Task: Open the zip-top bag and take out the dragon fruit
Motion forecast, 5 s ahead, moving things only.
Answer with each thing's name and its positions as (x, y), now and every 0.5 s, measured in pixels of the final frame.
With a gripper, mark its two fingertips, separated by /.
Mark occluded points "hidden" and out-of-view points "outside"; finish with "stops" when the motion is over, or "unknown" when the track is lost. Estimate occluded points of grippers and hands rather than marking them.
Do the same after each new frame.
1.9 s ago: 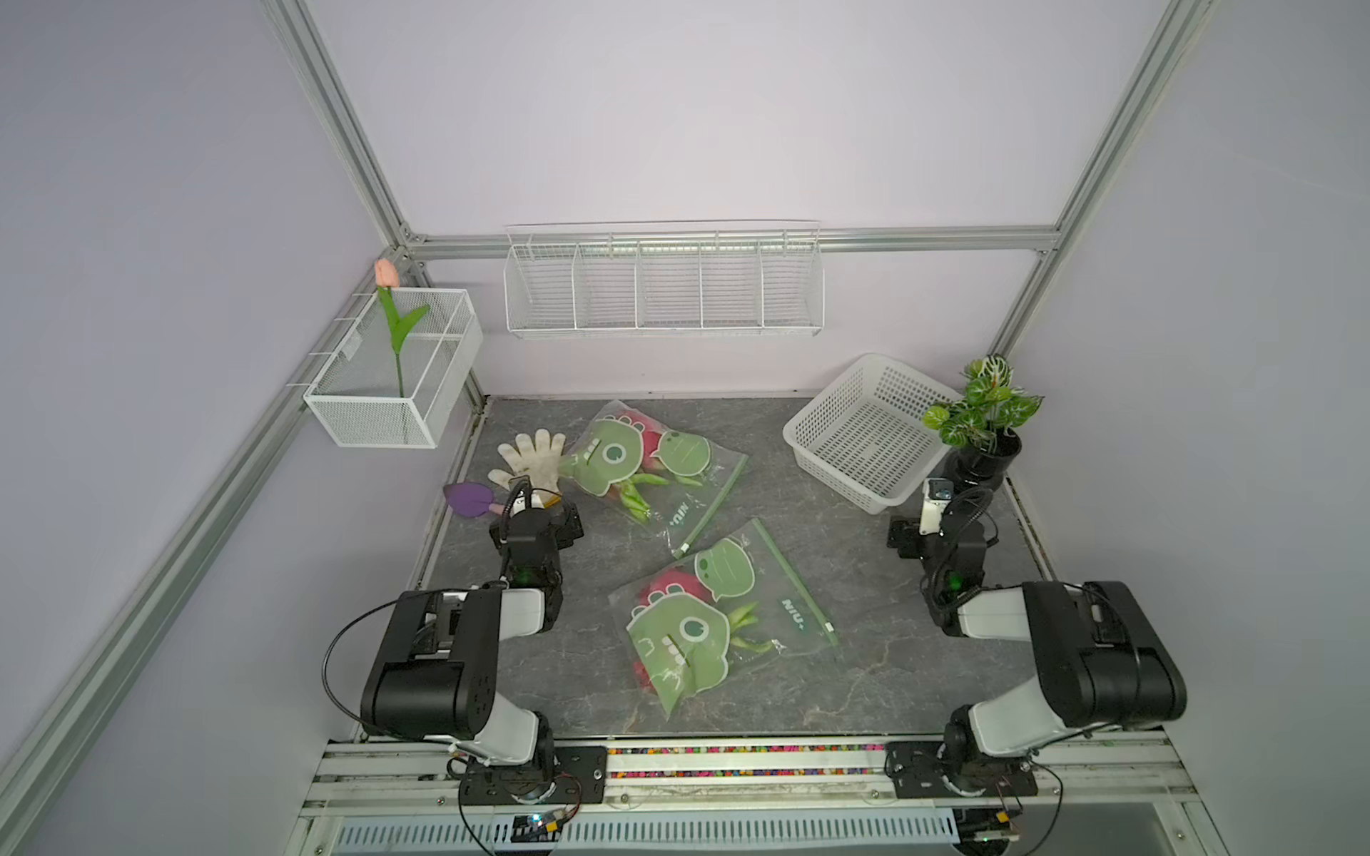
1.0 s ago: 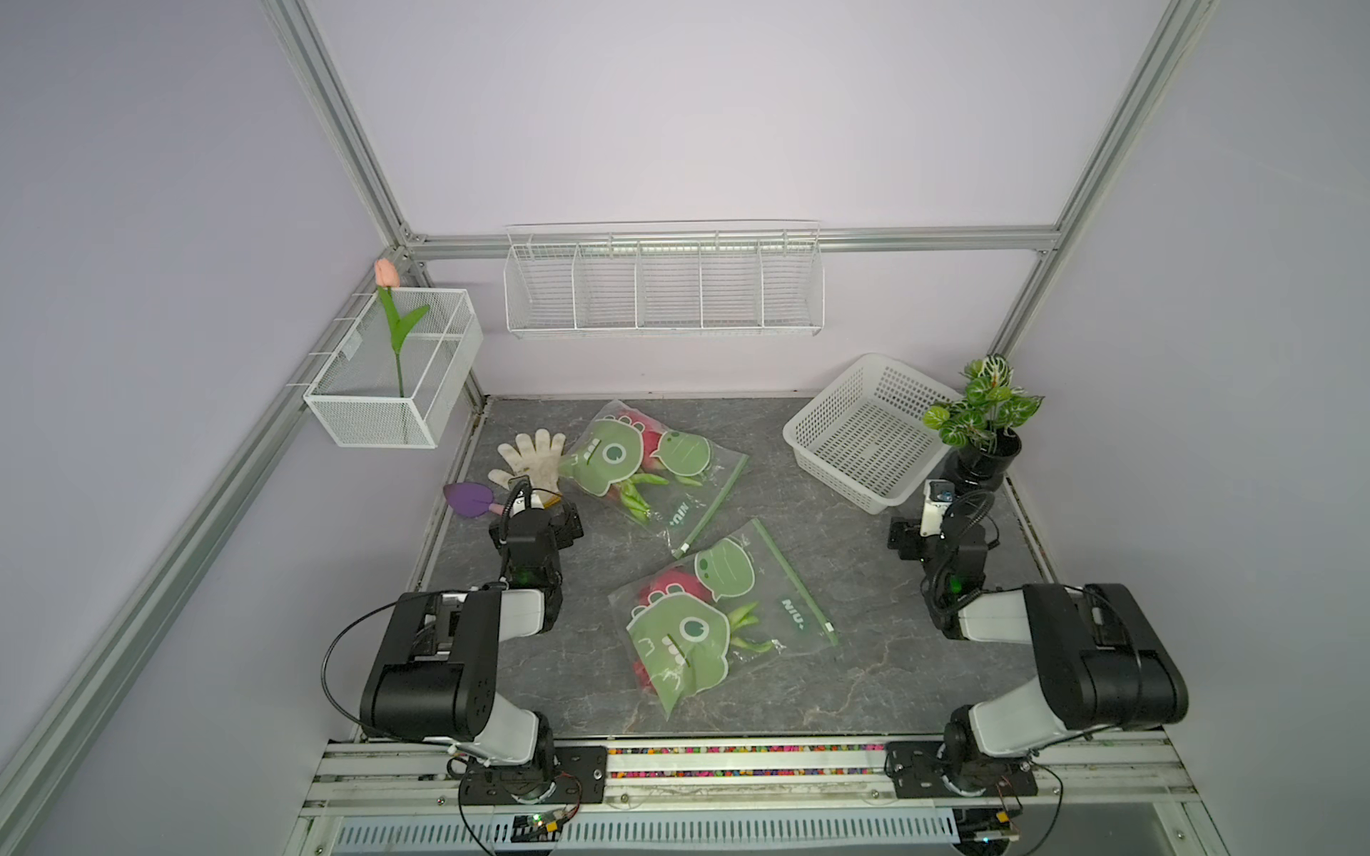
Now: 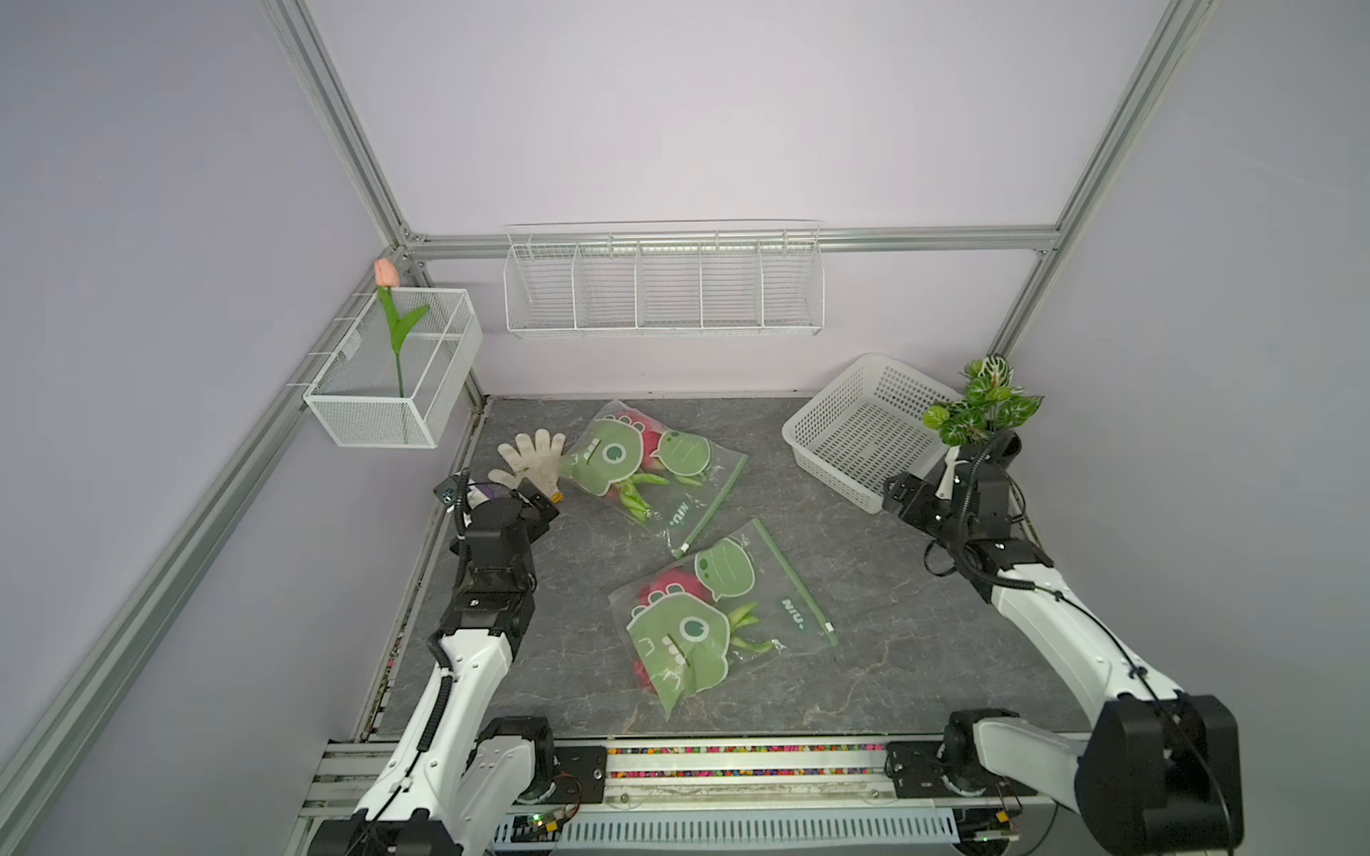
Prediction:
white plastic basket: (869, 432) (869, 432) (869, 432) (850, 437) (830, 452) stops
robot's left gripper: (479, 520)/(526, 483) (507, 517)/(553, 485) (507, 516)/(553, 485) (510, 518)/(556, 488) (514, 518)/(558, 489) (519, 521)/(562, 494) (522, 514)/(564, 488) (531, 505)/(570, 481) (547, 503)/(583, 480) (559, 492)/(597, 474) (562, 491)/(599, 474)
robot's right gripper: (887, 482)/(930, 505) (879, 472)/(917, 493) (898, 483)/(916, 493) (900, 488)/(909, 492) (895, 497)/(907, 499) (910, 479)/(919, 479) (902, 475)/(924, 479) (862, 501)/(884, 512) (819, 580)/(844, 594) (791, 581)/(813, 595) (779, 590)/(788, 595)

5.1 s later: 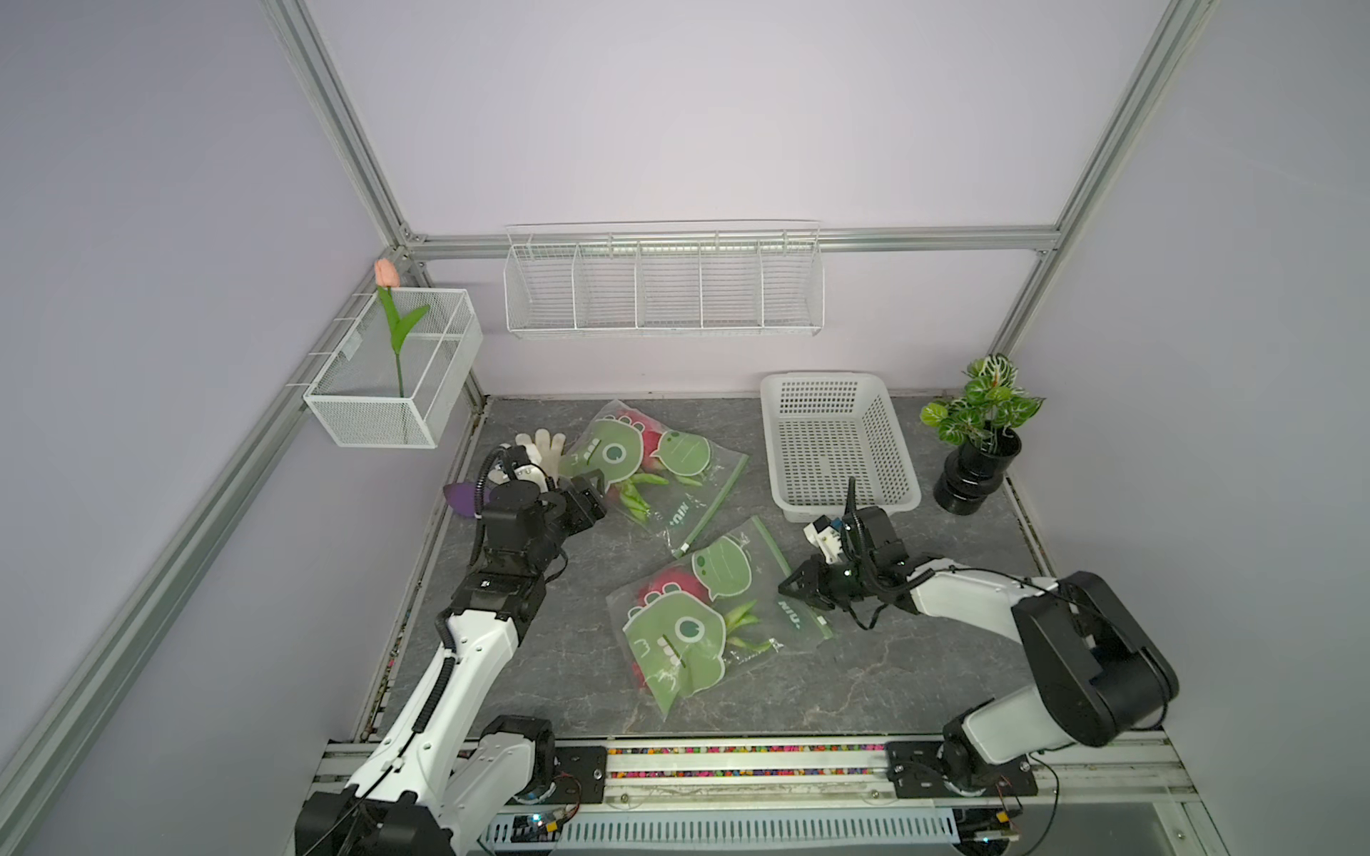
zip-top bag with green print: (713, 612) (699, 602) (694, 582) (699, 552) (706, 532) (714, 521) (722, 524) (722, 530) (704, 545) (716, 554) (719, 560)
pink dragon fruit: (679, 648) (670, 642) (673, 628) (691, 611) (707, 595) (709, 580) (714, 578) (706, 580) (688, 597) stops
pink dragon fruit: (681, 591) (671, 588) (680, 586) (708, 593) (721, 590) (722, 577) (727, 573) (722, 566) (720, 567) (736, 579) (738, 588)
robot's left gripper: (563, 491)/(600, 474) (613, 487)/(652, 490) (683, 509)/(721, 539) (702, 524)/(734, 562) (696, 531)/(728, 570) (695, 529)/(730, 563) (701, 529)/(736, 564) (704, 528)/(708, 531) (682, 515)/(684, 516) (705, 502)/(706, 503) (717, 508)/(718, 509)
robot's right gripper: (779, 590)/(784, 594) (765, 557)/(766, 557) (748, 527)/(750, 528) (723, 504)/(725, 504) (714, 488)/(715, 488) (719, 478)/(720, 479) (724, 479)/(725, 479) (722, 480)/(726, 481) (722, 484)/(742, 475) (768, 521)/(785, 490) (799, 553)/(812, 505)

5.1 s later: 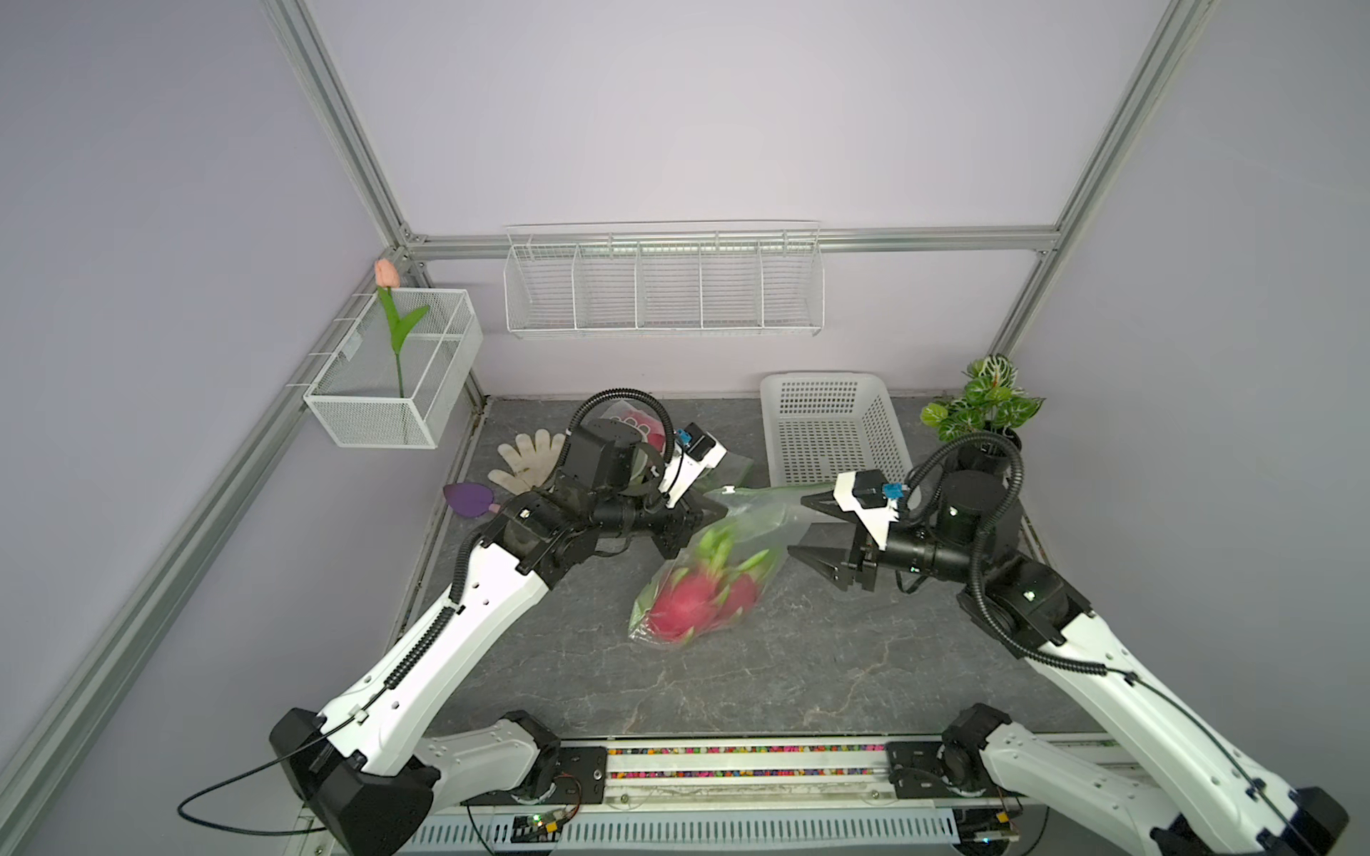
zip-top bag with green print: (719, 561) (723, 562) (726, 567) (735, 565) (748, 567) (755, 572) (757, 579) (757, 583) (756, 584) (753, 582) (744, 582)
pink dragon fruit: (685, 599) (687, 596) (691, 597) (701, 595) (718, 588) (725, 590) (728, 602) (727, 606) (724, 608) stops
pink dragon fruit: (736, 591) (744, 591) (749, 598) (760, 598) (777, 600) (784, 604) (788, 611) (787, 612) (786, 612) (785, 612) (774, 608)
robot's left gripper: (723, 510)/(724, 511) (732, 514)/(733, 516) (737, 519)/(737, 520) (738, 518)/(738, 520) (723, 509)/(734, 530) (733, 510)/(741, 528) (742, 526)/(742, 528) (742, 528)/(742, 529) (743, 530)/(743, 531) (743, 530)/(744, 531) (734, 523)/(735, 524)
robot's right gripper: (788, 548)/(801, 503) (775, 534)/(789, 482) (761, 527)/(772, 482) (757, 501)/(758, 499) (763, 511)/(763, 509) (767, 516)/(767, 514) (769, 530)/(772, 510) (755, 533)/(756, 496) (744, 535)/(743, 501) (742, 521)/(742, 517) (745, 522)/(745, 518)

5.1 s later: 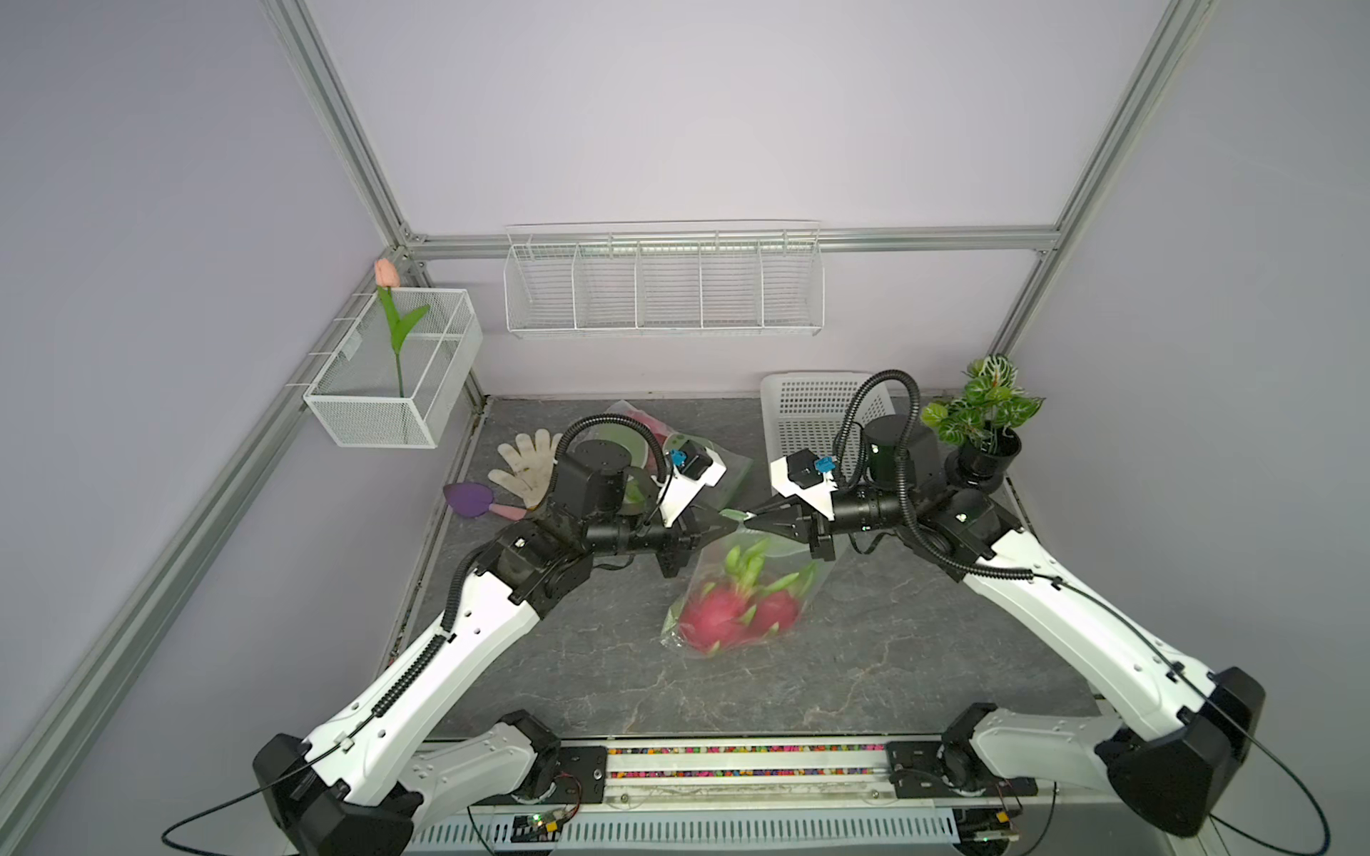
zip-top bag with green print: (743, 582) (702, 565) (675, 550) (663, 544) (669, 550) (687, 555) (693, 563) (689, 569) stops
pink dragon fruit: (713, 612) (660, 599) (626, 585) (613, 579) (623, 587) (645, 594) (657, 604) stops
pink dragon fruit: (773, 608) (722, 603) (688, 595) (673, 591) (683, 597) (703, 599) (715, 604) (714, 605) (711, 603) (703, 587) (696, 571)
robot's left gripper: (732, 521)/(733, 522) (692, 501)/(693, 502) (646, 483)/(647, 484) (633, 481)/(634, 482) (637, 488)/(639, 488) (647, 500)/(649, 500) (637, 502)/(674, 519) (666, 473)/(699, 492) (688, 499)/(713, 518) (691, 507)/(702, 515) (664, 496)/(665, 497)
robot's right gripper: (746, 522)/(746, 518) (758, 517)/(759, 513) (775, 519)/(776, 515) (781, 520)/(781, 516) (789, 520)/(789, 516) (795, 520)/(795, 516) (770, 524)/(771, 521) (769, 525)/(770, 521) (769, 526)/(770, 523) (769, 528)/(769, 524) (763, 526)/(771, 493)

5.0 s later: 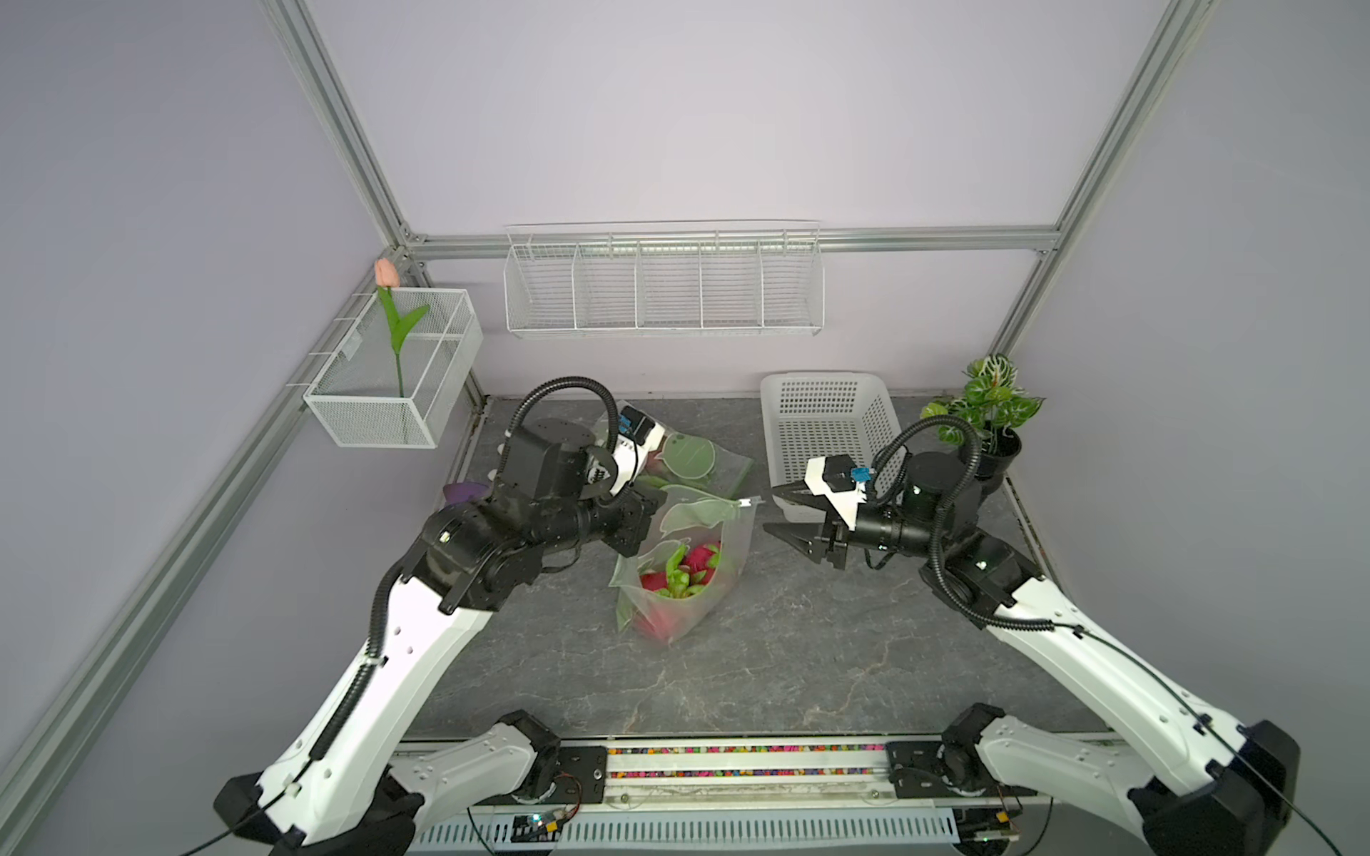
zip-top bag with green print: (681, 565) (621, 554) (602, 554) (637, 553) (643, 554) stops
pink dragon fruit: (664, 599) (606, 584) (589, 582) (623, 577) (635, 575) stops
pink dragon fruit: (696, 571) (635, 554) (619, 545) (649, 551) (649, 553) stops
robot's left gripper: (664, 496)/(665, 497) (586, 478)/(588, 478) (593, 484)/(595, 484) (643, 483)/(645, 483) (677, 479)/(678, 479) (686, 483)/(687, 483) stops
robot's right gripper: (763, 526)/(771, 493) (762, 515)/(770, 482) (755, 501)/(765, 479) (736, 522)/(749, 508) (714, 517)/(731, 508) (699, 510)/(717, 505) (682, 519)/(701, 519) (668, 527)/(687, 530) (665, 526)/(681, 530) (662, 527)/(677, 531) (661, 529)/(669, 531)

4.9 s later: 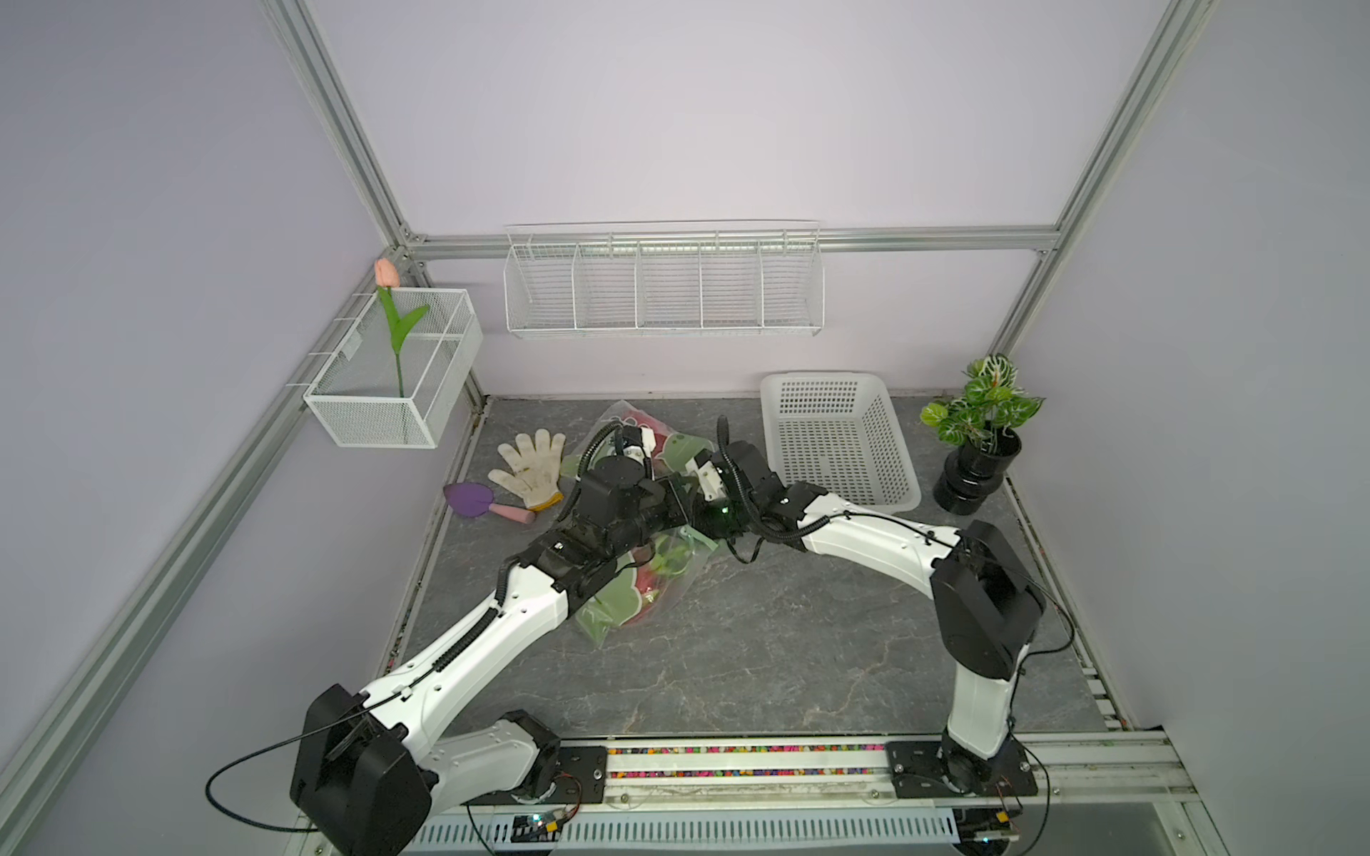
zip-top bag with green print: (647, 561) (647, 561) (650, 558) (664, 556) (685, 555) (696, 546) (700, 542) (714, 543) stops
pink dragon fruit: (644, 578) (644, 578) (657, 573) (674, 569) (693, 561) (700, 548) (706, 533) (720, 520) (726, 505) (726, 493) (726, 486)
pink dragon fruit: (644, 563) (644, 563) (651, 575) (669, 586) (686, 586) (692, 578) (696, 569) (713, 565) stops
robot's left gripper: (696, 483)/(697, 483) (690, 483)/(691, 482) (664, 482)/(665, 482) (655, 488)/(656, 487) (654, 491)/(655, 491) (655, 493)/(656, 492) (655, 496)/(656, 495) (654, 490)/(661, 489) stops
robot's right gripper: (660, 529)/(672, 532) (663, 528)/(665, 528) (666, 520)/(667, 520) (678, 522)/(680, 521) (692, 510)/(694, 509) (702, 486)/(703, 486) (710, 475)/(711, 475) (719, 463)/(720, 463) (717, 447)/(718, 446) (722, 426)/(723, 425) (738, 411)/(740, 410)

